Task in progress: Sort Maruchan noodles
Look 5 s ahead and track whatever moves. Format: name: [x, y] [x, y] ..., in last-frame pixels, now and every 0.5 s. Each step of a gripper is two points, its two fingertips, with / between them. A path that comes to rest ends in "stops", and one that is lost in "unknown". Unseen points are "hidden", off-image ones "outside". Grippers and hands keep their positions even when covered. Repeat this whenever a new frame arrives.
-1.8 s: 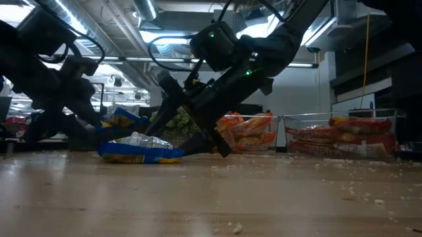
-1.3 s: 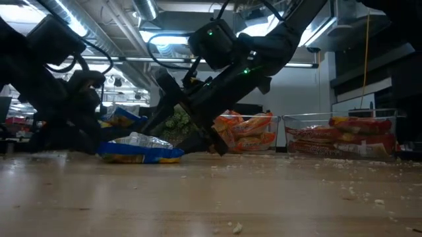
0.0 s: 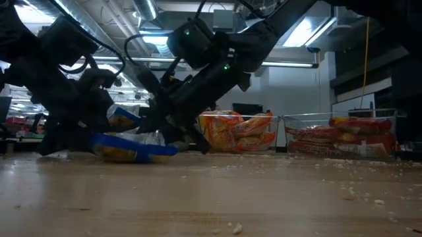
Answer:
blue noodle packet: [134, 147] [132, 129] [132, 105] [130, 72] [112, 81] [113, 89] [115, 92] [113, 94] [114, 93] [117, 95] [112, 98]
robot's left gripper: [107, 155]/[115, 144] [106, 125]/[112, 110] [115, 46]/[115, 28] outside outside [121, 32]/[119, 19] [103, 83]/[108, 75] [95, 96]/[102, 89] [94, 100]/[101, 94] [109, 93]/[116, 86] [103, 102]/[110, 96]
robot's right gripper: [133, 145]/[137, 149] [135, 146]/[137, 147] [125, 104]/[126, 105] [135, 72]/[136, 73] [121, 80]/[122, 81] [118, 84]/[119, 86] [117, 82]/[123, 88] [114, 77]/[118, 84] [114, 78]/[117, 87] [120, 77]/[124, 86] [114, 76]/[117, 85]

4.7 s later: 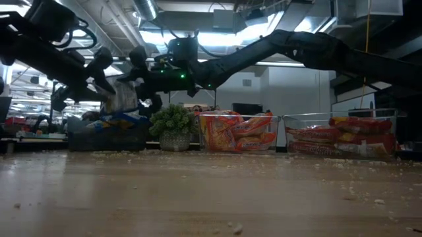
blue noodle packet: [119, 97] [108, 101] [103, 111] [100, 112] [96, 113] [90, 113] [89, 109] stops
robot's left gripper: [109, 99]/[116, 93] [97, 102]/[105, 97] [92, 99]/[101, 94] [112, 95]/[118, 89] [96, 116]/[104, 111] [98, 105]/[106, 102] [115, 87]/[120, 80] outside outside [100, 20]/[98, 9] [109, 37]/[108, 25]
robot's right gripper: [120, 78]/[123, 87] [113, 76]/[117, 85] [116, 99]/[121, 107] [117, 93]/[122, 101] [114, 90]/[119, 98] [108, 85]/[112, 93] [120, 51]/[123, 60] outside outside outside outside/[345, 3]

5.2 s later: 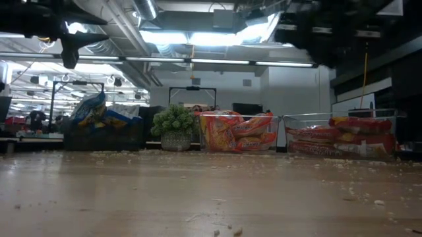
robot's left gripper: [109, 36]/[107, 24] [107, 33]/[105, 21] [103, 27]/[99, 13] [80, 5]/outside [88, 11]/outside [84, 32]/[72, 18] [97, 60]/[87, 49] [93, 57]/[82, 46] [89, 56]/[77, 45] [95, 77]/[85, 67] [100, 81]/[91, 71]
robot's right gripper: [340, 6]/[320, 6] outside outside outside outside [328, 15]/[321, 24] [321, 34]/[314, 43] outside [327, 63]/[322, 68] [319, 66]/[318, 71] [319, 83]/[320, 86]

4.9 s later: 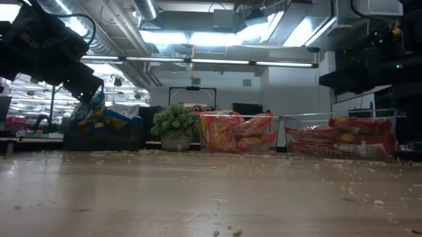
robot's left gripper: [100, 81]/[91, 72] [105, 92]/[97, 85] [105, 35]/[96, 21] [105, 67]/[102, 58] [80, 43]/[65, 29] [90, 49]/[77, 38] stops
robot's right gripper: [319, 80]/[319, 83] [319, 84]/[318, 87] [319, 80]/[318, 83] [320, 76]/[319, 79] [321, 75]/[319, 77] [321, 74]/[319, 77] [353, 54]/[341, 62] [392, 30]/[371, 43] [381, 33]/[361, 44] stops

